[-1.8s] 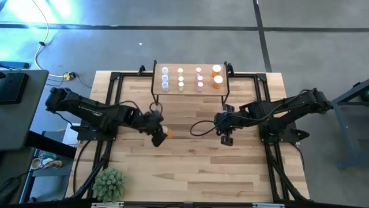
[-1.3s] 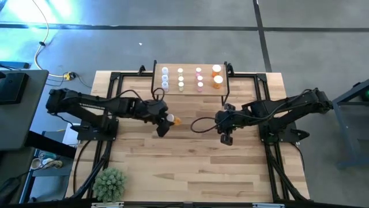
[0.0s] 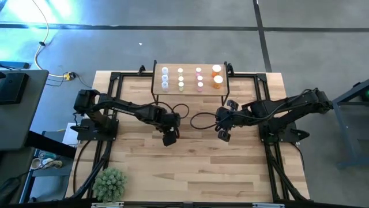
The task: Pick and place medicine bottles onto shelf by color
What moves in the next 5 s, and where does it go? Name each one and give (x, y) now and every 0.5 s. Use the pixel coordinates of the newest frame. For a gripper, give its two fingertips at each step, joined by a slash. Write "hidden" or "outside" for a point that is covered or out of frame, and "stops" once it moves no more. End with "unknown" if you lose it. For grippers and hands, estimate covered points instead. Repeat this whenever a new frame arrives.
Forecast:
robot's left gripper: (170, 128)/(172, 135) (169, 130)/(171, 137) (169, 129)/(171, 138) (169, 130)/(171, 140) (168, 126)/(169, 136) (169, 120)/(170, 131) (165, 121)/(167, 131) (163, 120)/(166, 130) (158, 115)/(162, 124) (157, 112)/(161, 121) (157, 112)/(161, 121)
robot's right gripper: (216, 122)/(216, 121) (216, 122)/(217, 121) (216, 122)/(217, 121) (216, 123)/(217, 121) (215, 126)/(218, 117) (214, 129)/(217, 117) (210, 134)/(212, 123) (192, 144)/(192, 133) (179, 143)/(180, 132) (171, 141)/(174, 130) (169, 140)/(172, 129)

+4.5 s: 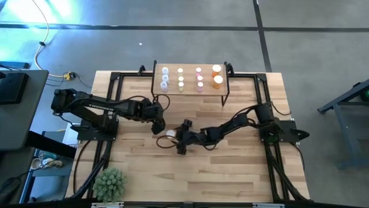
orange bottle with white cap: (171, 134) (171, 134) (171, 135) (177, 127) (187, 120) (206, 116) (218, 105) (218, 94) (219, 89) stops
robot's right gripper: (171, 141)/(174, 130) (169, 140)/(172, 129) (169, 139)/(171, 133) (173, 134)/(174, 127) (185, 120)/(187, 114) (205, 120)/(208, 114) (215, 105)/(220, 101) (216, 93)/(221, 89) (215, 90)/(220, 86) stops

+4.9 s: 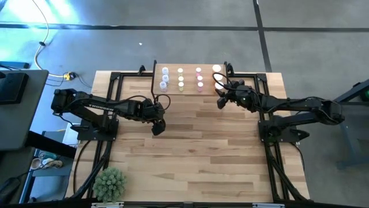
robot's left gripper: (158, 113)/(163, 122) (158, 113)/(163, 122) (158, 113)/(163, 122) (158, 113)/(163, 122) (158, 113)/(163, 122) (158, 114)/(163, 123) (162, 113)/(165, 123) (166, 118)/(168, 128) (161, 104)/(165, 114) (151, 87)/(157, 95) (155, 85)/(156, 87)
robot's right gripper: (216, 89)/(220, 86) (216, 89)/(221, 86) (215, 91)/(221, 87) (214, 92)/(221, 86) (217, 92)/(224, 87) (217, 98)/(223, 92) (220, 110)/(223, 102) (221, 122)/(222, 113) stops

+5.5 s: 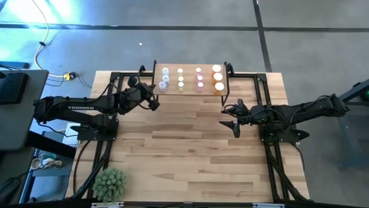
robot's left gripper: (155, 85)/(155, 85) (154, 76)/(154, 76) (157, 82)/(157, 82) (159, 85)/(159, 85) (161, 86)/(161, 86) (158, 82)/(158, 82) (151, 90)/(151, 90) (158, 113)/(158, 113) (153, 128)/(153, 128) (147, 131)/(147, 131) (142, 130)/(142, 130)
robot's right gripper: (219, 121)/(221, 112) (219, 122)/(221, 113) (219, 122)/(221, 113) (219, 122)/(221, 113) (219, 122)/(221, 113) (219, 121)/(221, 113) (218, 119)/(220, 110) (218, 118)/(220, 109) (226, 102)/(230, 92) (228, 104)/(233, 96) (233, 105)/(237, 98)

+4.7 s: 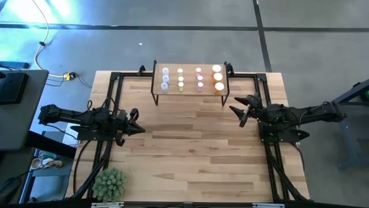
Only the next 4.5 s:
robot's left gripper: (146, 131)/(146, 131) (139, 129)/(139, 129) (141, 128)/(141, 128) stops
robot's right gripper: (229, 106)/(233, 98) (238, 102)/(242, 95) (237, 112)/(238, 104) (232, 121)/(232, 113) stops

